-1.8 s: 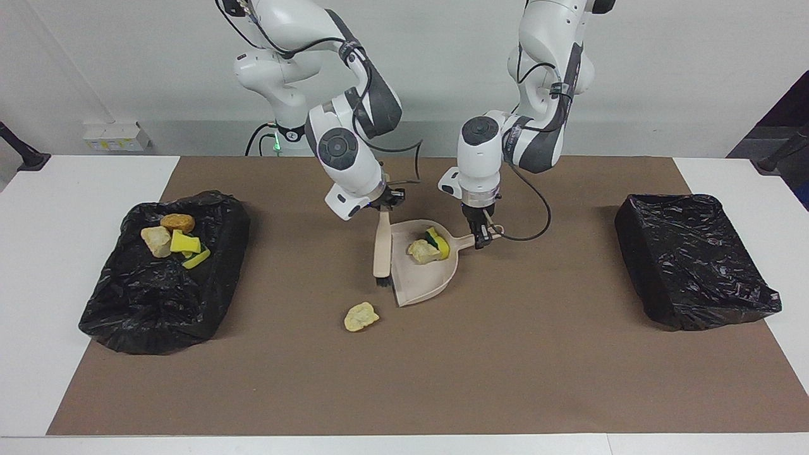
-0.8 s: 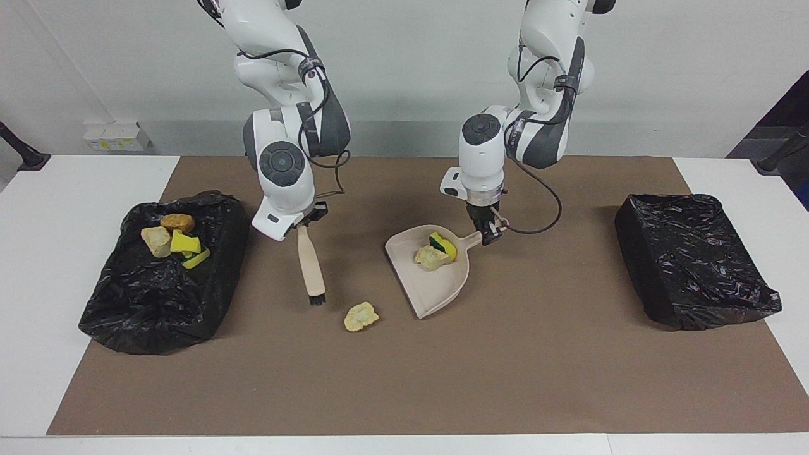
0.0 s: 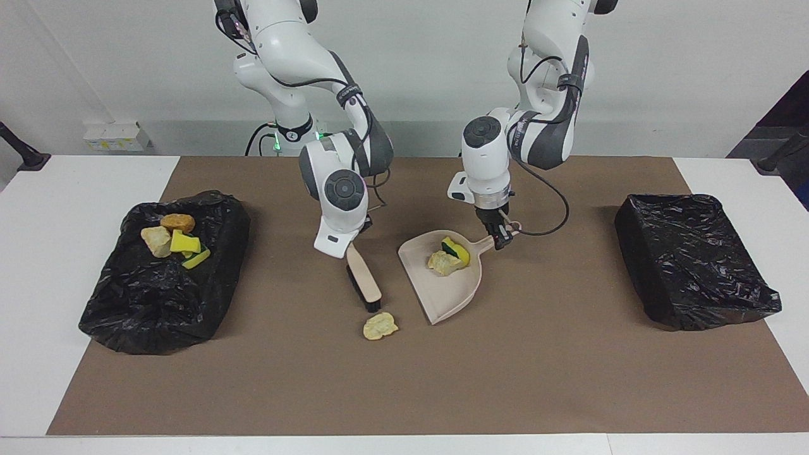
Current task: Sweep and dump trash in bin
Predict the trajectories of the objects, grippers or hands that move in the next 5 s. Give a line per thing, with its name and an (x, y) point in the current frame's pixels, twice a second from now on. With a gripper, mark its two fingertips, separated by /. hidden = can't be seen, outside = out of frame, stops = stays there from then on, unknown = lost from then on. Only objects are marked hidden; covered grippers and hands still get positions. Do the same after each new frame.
beige hand brush: (360, 270) (392, 247) (371, 248) (342, 272) (387, 269) (408, 257) (404, 225) (411, 191) stops
beige dustpan: (445, 273) (450, 274) (450, 276) (451, 276) (454, 278) (456, 279) (474, 280) (522, 279) (614, 269) (710, 250) (755, 238)
pale yellow bread piece: (379, 326) (377, 321) (377, 321) (388, 315) (421, 292) (439, 278) (452, 278) (499, 275) (592, 264) (688, 248) (716, 239)
ridged pastry piece: (442, 263) (446, 264) (446, 265) (448, 266) (453, 266) (456, 267) (474, 269) (522, 269) (613, 256) (703, 237) (746, 226)
yellow-green sponge: (455, 250) (459, 253) (460, 254) (461, 254) (464, 255) (466, 256) (485, 259) (535, 259) (625, 245) (713, 226) (760, 212)
robot's left gripper: (492, 240)/(498, 248) (496, 242)/(502, 250) (497, 243)/(503, 251) (497, 244)/(503, 252) (502, 246)/(509, 254) (502, 247)/(508, 255) (512, 253)/(517, 261) (573, 257)/(578, 267) (667, 237)/(677, 246) (760, 208)/(775, 215) outside
robot's right gripper: (338, 241)/(347, 238) (374, 219)/(382, 215) (352, 214)/(361, 210) (305, 257)/(315, 254) (364, 255)/(373, 250) (399, 231)/(407, 227) (388, 189)/(398, 189) (403, 163)/(412, 162) (399, 168)/(408, 168) (402, 174)/(410, 173) (398, 175)/(425, 173)

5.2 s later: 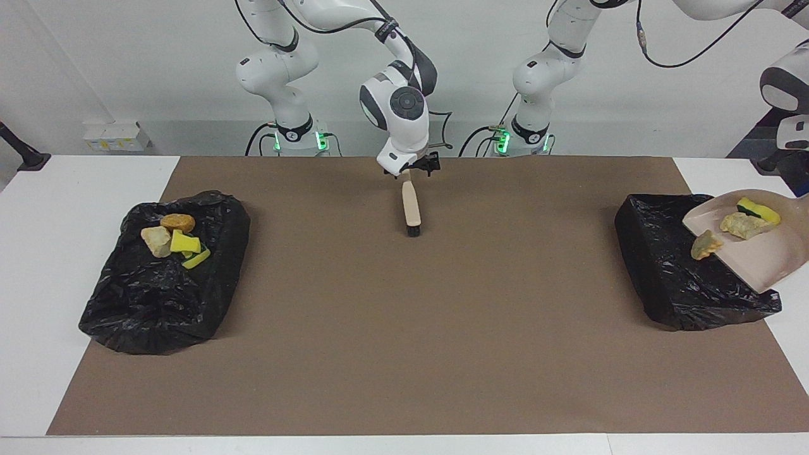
beige dustpan: (757, 236) (773, 229) (779, 224) (773, 226) (724, 240) (633, 260) (560, 284) (483, 315) (438, 323) (426, 326) (425, 326)
pale yellow bread piece: (705, 245) (679, 255) (667, 259) (667, 259) (667, 259) hidden (667, 259) stops
ridged pastry piece: (743, 225) (703, 240) (687, 247) (688, 248) (688, 248) hidden (688, 248) stops
yellow-green sponge: (757, 211) (716, 222) (701, 233) (702, 238) hidden (702, 238) stops
robot's left gripper: outside outside outside outside (791, 181)/(805, 189) (672, 203)/(686, 210) (584, 218)/(597, 223) (486, 255)/(499, 258) (434, 267)/(446, 268) (421, 275)/(433, 275) (412, 275)/(439, 275)
robot's right gripper: (397, 178)/(427, 175) (368, 203)/(402, 202) (316, 214)/(354, 218) (276, 194)/(316, 200) (233, 155)/(273, 162) (193, 148)/(236, 152) stops

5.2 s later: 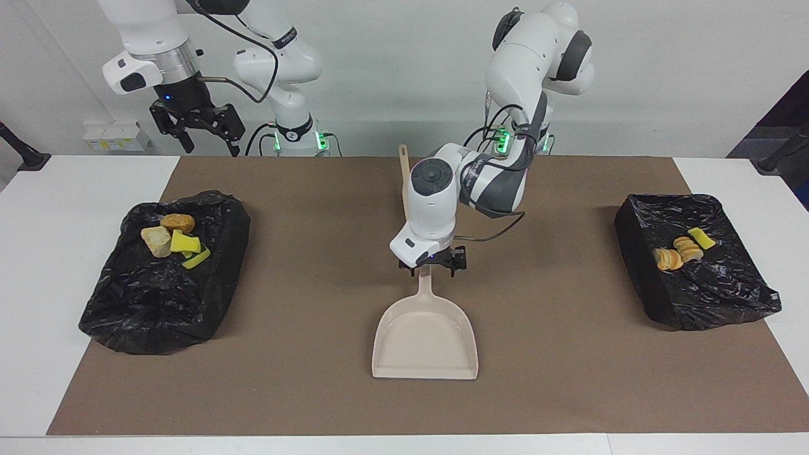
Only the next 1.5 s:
robot's left gripper: (416, 274)/(452, 274) (490, 236)/(533, 240) (567, 186)/(614, 192) (612, 151)/(661, 158)

